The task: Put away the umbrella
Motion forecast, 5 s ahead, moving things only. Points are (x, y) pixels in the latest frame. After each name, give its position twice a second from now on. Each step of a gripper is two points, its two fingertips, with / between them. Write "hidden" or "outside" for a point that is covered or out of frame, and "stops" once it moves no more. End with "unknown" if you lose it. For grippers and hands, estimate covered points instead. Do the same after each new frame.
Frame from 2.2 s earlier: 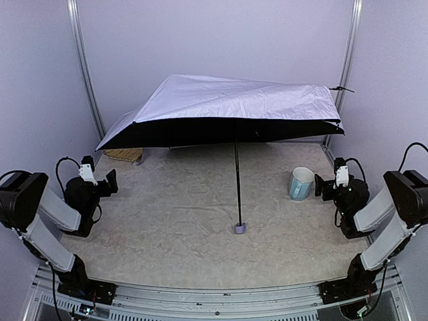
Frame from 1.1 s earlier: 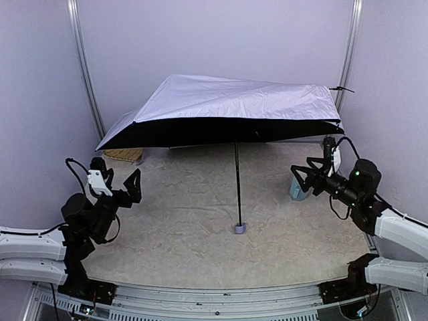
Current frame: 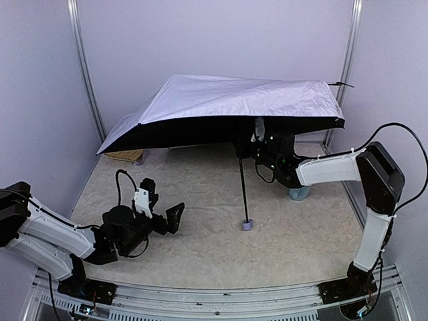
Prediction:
lavender folding umbrella: (227, 117) (222, 124) (215, 151) (219, 158) (215, 161) (219, 141) (223, 120) (225, 122) (227, 134) (218, 151) (212, 128)
robot's left gripper: (158, 196)/(183, 205) (190, 190)/(210, 204) (200, 189)/(214, 205) (220, 205)/(220, 206) (219, 207)/(220, 208) (220, 207)/(221, 208) (222, 204)/(223, 204) (225, 202)/(226, 203) (227, 204)/(228, 205) (228, 201)/(229, 201) (224, 194)/(225, 194)
robot's right gripper: (230, 136)/(232, 135) (217, 128)/(218, 128) (195, 132)/(195, 131) (196, 135)/(196, 134) (208, 122)/(213, 122) (217, 111)/(223, 114) (219, 87)/(221, 91) (211, 93)/(214, 96) (218, 83)/(218, 85) (216, 85)/(216, 86) (223, 89)/(229, 90)

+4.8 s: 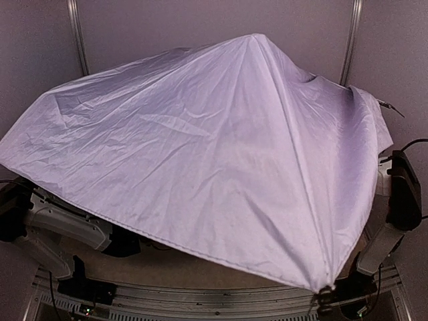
lavender folding umbrella: (213, 160) (212, 102) (215, 95) (217, 90) (220, 95) (225, 101) (224, 104) (221, 104) (215, 111) (214, 133) (207, 148)
robot's left gripper: (227, 201)/(228, 202) (224, 181)/(225, 182) (224, 177)/(226, 178) (223, 178)/(224, 178) (220, 184)/(221, 184) (218, 188)/(219, 188) (214, 191)/(216, 192) (214, 192)/(215, 192) (214, 192)/(216, 193) (205, 182)/(217, 187) (218, 189)/(219, 189)
robot's right gripper: (216, 88)/(217, 89) (217, 111)/(231, 111) (219, 102)/(237, 100) (209, 68)/(228, 67) (211, 90)/(231, 88) (218, 94)/(231, 95) (226, 118)/(242, 119) (219, 122)/(235, 123) (211, 117)/(213, 118) (204, 118)/(206, 118) (200, 108)/(202, 108)

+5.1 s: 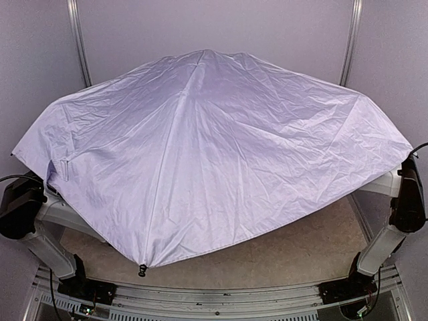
lavender folding umbrella: (206, 150) (204, 151) (204, 153) (203, 155) (202, 164) (189, 195) (204, 172) (244, 122) (269, 161) (262, 192) (226, 195)
robot's left gripper: (218, 188)/(219, 189) (218, 193)/(219, 193) (218, 193)/(219, 193) (209, 192)/(210, 193) (202, 192)/(203, 192) (198, 164)/(199, 165) (184, 161)/(195, 168) (159, 196)/(170, 213) (122, 167)/(138, 169) (194, 158)/(209, 172) (192, 151)/(204, 161)
robot's right gripper: (200, 107)/(202, 107) (206, 92)/(215, 92) (203, 100)/(212, 99) (202, 104)/(204, 103) (197, 117)/(200, 116) (185, 162)/(188, 160) (206, 132)/(208, 131) (256, 80)/(258, 79) (276, 99)/(278, 97) (222, 159)/(223, 155) (199, 200)/(199, 189)

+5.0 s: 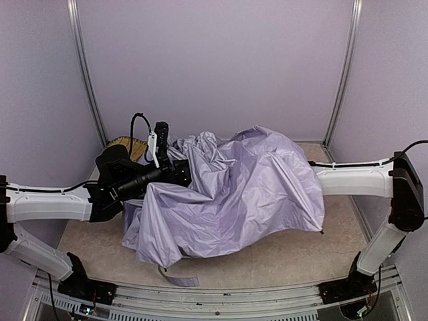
lavender folding umbrella: (224, 195) (198, 186) (178, 186) (196, 214) (202, 223) (206, 218) (221, 200) (232, 156) (212, 209) (210, 214) (210, 214)
robot's left gripper: (192, 151)/(204, 160) (174, 152)/(181, 156) (152, 151)/(160, 156) (189, 177)/(194, 189) (209, 178)/(214, 193) (210, 178)/(215, 192) (196, 172)/(209, 191) (152, 142)/(170, 155) (160, 165)/(178, 175) (168, 176)/(183, 186) (186, 179)/(193, 184)
robot's right gripper: (199, 202)/(198, 190) (214, 227)/(213, 200) (271, 193)/(278, 151) (220, 213)/(221, 177) (197, 214)/(195, 187) (208, 204)/(209, 194) (224, 190)/(226, 185) (237, 133)/(239, 129) (209, 228)/(212, 203) (210, 233)/(211, 204) (234, 212)/(240, 195)

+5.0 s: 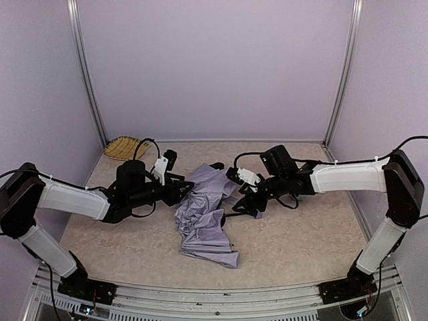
lavender folding umbrella: (210, 214) (211, 214) (214, 211) (214, 200) (225, 141) (243, 87) (209, 212) (208, 235) (213, 237) (214, 236) (220, 233)
robot's left gripper: (184, 179)/(193, 184) (206, 192)/(207, 193) (201, 192)/(207, 196) (173, 154)/(188, 164) (161, 156)/(177, 166) (152, 154)/(169, 162) (150, 161)/(168, 168) (167, 182)/(184, 197) (200, 232)/(209, 264) (201, 227)/(206, 256) (212, 231)/(216, 248)
robot's right gripper: (234, 209)/(240, 192) (226, 218)/(228, 211) (227, 219)/(227, 217) (229, 206)/(230, 205) (246, 145)/(247, 144) (259, 89)/(260, 88) (223, 222)/(224, 220) (226, 247)/(226, 245) (231, 251)/(230, 250) (229, 251)/(229, 250) (237, 253)/(238, 248)

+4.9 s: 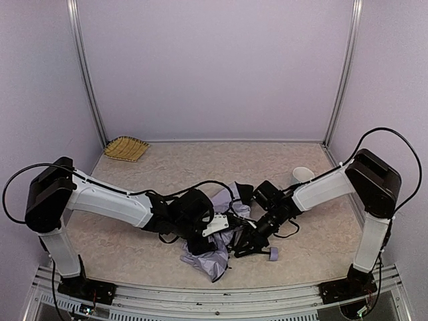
lavender folding umbrella: (220, 234) (218, 228) (212, 230) (213, 231) (219, 233) (228, 233) (229, 231) (227, 229) (229, 228) (233, 225) (235, 221)
robot's left gripper: (211, 231)/(215, 250) (209, 225)/(215, 236) (196, 237)/(202, 243) (203, 236)/(208, 239) (206, 238)/(210, 241) (218, 245)/(221, 251) (203, 222)/(211, 235) (212, 226)/(217, 249) (215, 232)/(220, 252) (219, 228)/(224, 242) (220, 225)/(223, 233)
robot's right gripper: (236, 255)/(236, 250) (243, 226)/(249, 212) (236, 247)/(237, 215) (219, 277)/(212, 246) (204, 235)/(204, 234) (227, 222)/(227, 222) (227, 230)/(228, 230) (221, 232)/(221, 231) (222, 233)/(223, 231) (241, 203)/(248, 195) (235, 246)/(239, 214)

